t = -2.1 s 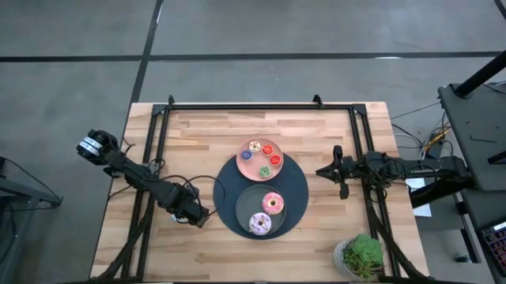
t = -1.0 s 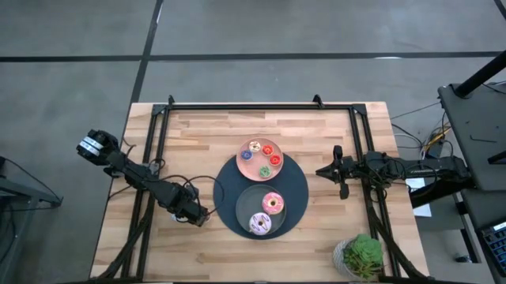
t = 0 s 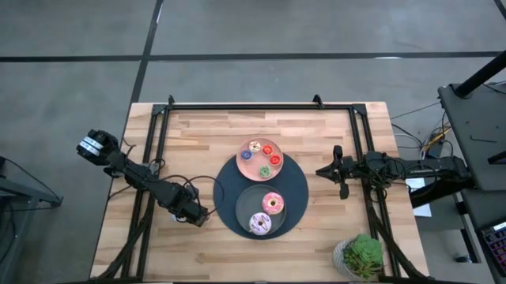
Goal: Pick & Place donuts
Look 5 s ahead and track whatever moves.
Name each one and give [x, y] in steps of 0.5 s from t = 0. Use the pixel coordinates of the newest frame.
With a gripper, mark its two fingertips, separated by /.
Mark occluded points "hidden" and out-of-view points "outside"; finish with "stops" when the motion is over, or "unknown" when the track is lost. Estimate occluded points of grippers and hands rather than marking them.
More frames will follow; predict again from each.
large white sprinkled donut: [182, 213] [182, 213] [182, 212] [181, 210] [193, 202] [216, 189] [236, 185] [250, 188] [252, 195] [250, 200] [252, 201]
left gripper: [179, 220]/[188, 206] [179, 220]/[188, 206] [179, 219]/[188, 205] [179, 217]/[187, 202] [190, 208]/[199, 194] [214, 197]/[220, 181] [234, 193]/[238, 176] [248, 196]/[253, 179] [249, 203]/[255, 186] [247, 208]/[253, 191] [249, 209]/[255, 192]

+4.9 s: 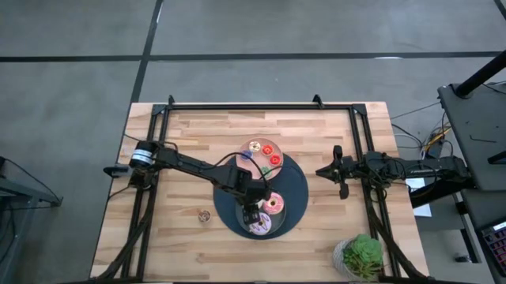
left gripper: [249, 209]/[255, 192] [249, 209]/[255, 192] [249, 210]/[255, 193] [249, 210]/[256, 193] [248, 211]/[256, 191] [247, 213]/[256, 189] [244, 212]/[253, 188] [242, 211]/[251, 188] [224, 209]/[233, 187] [207, 207]/[215, 186] [189, 205]/[198, 185]

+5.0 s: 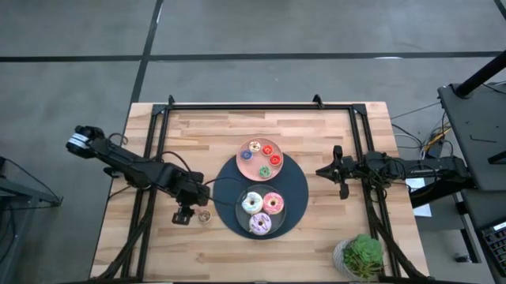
left gripper: [189, 205]/[198, 185] [192, 211]/[201, 192] [194, 217]/[205, 199] [197, 221]/[208, 204] [199, 223]/[210, 207] [199, 223]/[210, 207] [199, 223]/[210, 207] stops

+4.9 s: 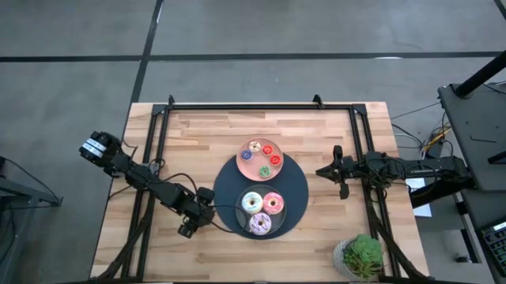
left gripper: [201, 220]/[208, 211] [201, 220]/[208, 211] [202, 218]/[210, 208] [213, 205]/[218, 195] [233, 174]/[236, 163] [246, 167]/[247, 156] [249, 168]/[251, 157] [251, 169]/[253, 158] [251, 171]/[253, 160] stops

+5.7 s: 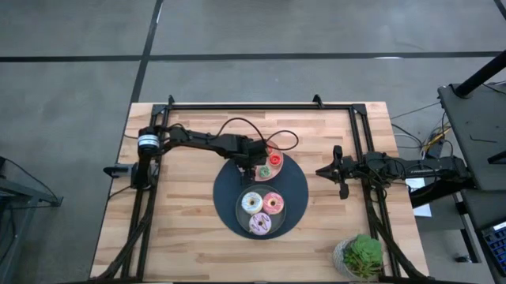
left gripper: [251, 174]/[253, 160] [251, 171]/[254, 157] [252, 168]/[254, 155] [252, 168]/[254, 156] [247, 172]/[248, 166] [234, 169]/[234, 167] [228, 166]/[228, 164] [225, 166]/[225, 164] [214, 166]/[214, 164] [205, 165]/[205, 163] [201, 165]/[201, 164]

